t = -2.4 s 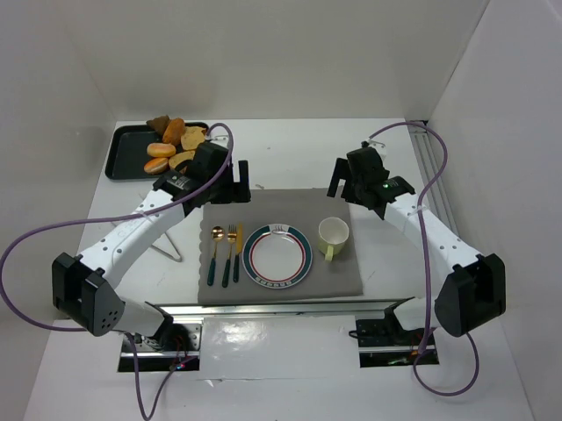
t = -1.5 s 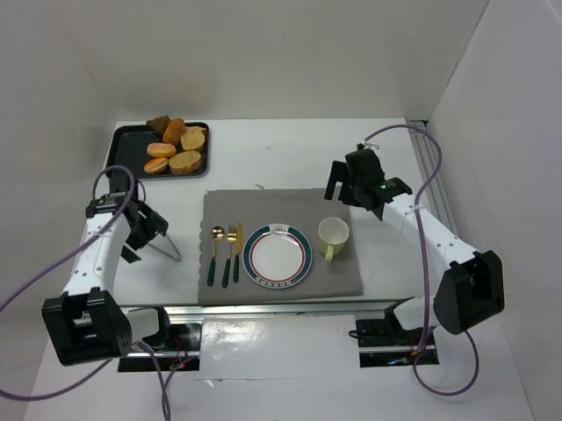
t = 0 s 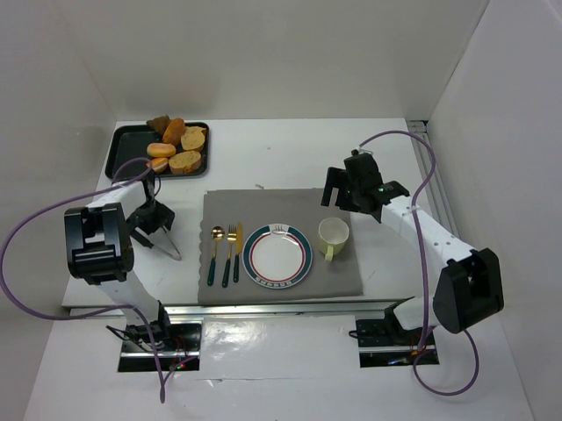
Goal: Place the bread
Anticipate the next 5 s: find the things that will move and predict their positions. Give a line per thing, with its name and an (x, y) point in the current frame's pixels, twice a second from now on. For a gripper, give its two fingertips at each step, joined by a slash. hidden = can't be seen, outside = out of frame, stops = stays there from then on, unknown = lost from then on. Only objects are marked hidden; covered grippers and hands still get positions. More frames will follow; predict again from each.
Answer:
metal tongs: (149, 231) (154, 214) (160, 195) (166, 177) (183, 162) (199, 151) (199, 153) (202, 153) stops
robot's left gripper: (150, 247)/(167, 229) (148, 243)/(161, 227) (140, 217)/(143, 214) (166, 185)/(173, 181) (179, 176)/(193, 169) (193, 168)/(207, 167) (191, 170)/(204, 170) (193, 170)/(205, 170) (190, 167)/(205, 168) (191, 170)/(206, 171) (195, 171)/(206, 172)

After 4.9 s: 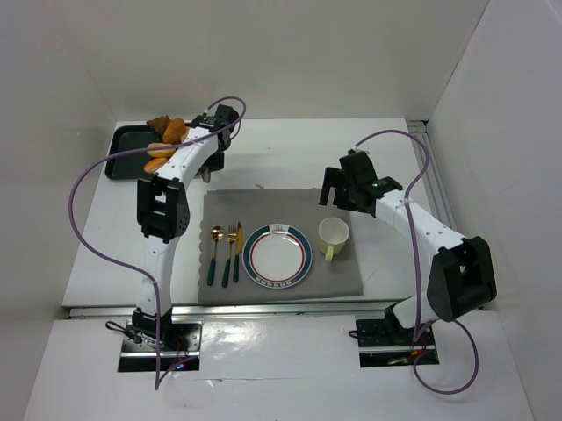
metal tongs: (203, 156) (199, 157) (192, 146) (228, 188) (254, 238) (271, 268) (259, 239) (204, 168) (181, 149) (170, 143) (170, 145)
robot's left gripper: (193, 169)/(208, 171) (194, 170)/(199, 170) (181, 152)/(186, 152) (228, 178)/(233, 179) (256, 249)/(262, 251) (271, 271)/(276, 273) (272, 263)/(290, 270) (191, 177)/(207, 174) (176, 165)/(187, 159) (179, 160)/(189, 153) (177, 162)/(187, 154)
robot's right gripper: (322, 201)/(350, 206) (322, 201)/(350, 206) (321, 201)/(349, 206) (325, 195)/(354, 201) (342, 185)/(373, 192) (347, 185)/(378, 192) (347, 185)/(378, 192) (344, 186)/(375, 193) (340, 191)/(370, 197) (336, 195)/(366, 200) (334, 196)/(364, 201)

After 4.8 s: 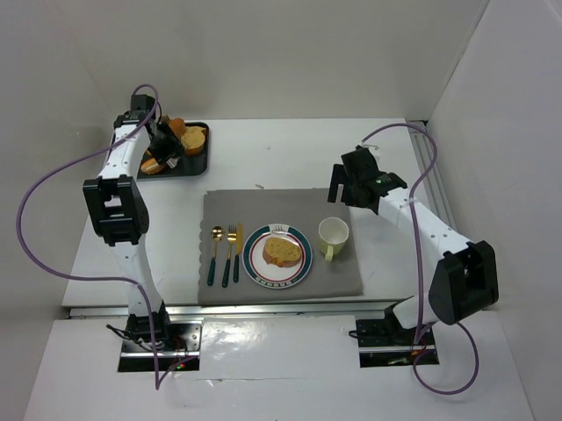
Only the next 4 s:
metal tongs: (168, 143) (172, 145) (177, 151) (204, 194) (232, 238) (241, 264) (239, 257) (227, 185) (244, 159)
yellow bread slice: (193, 139) (191, 135) (194, 137) (232, 176) (270, 215) (279, 244) (277, 249) stops
robot's left gripper: (175, 163)/(185, 155) (183, 160)/(187, 157) (177, 146)/(180, 144) (185, 157)/(189, 155) (235, 238)/(240, 239) (236, 272)/(241, 273) (225, 265)/(243, 269) (218, 191)/(235, 191) (235, 160)/(252, 159)

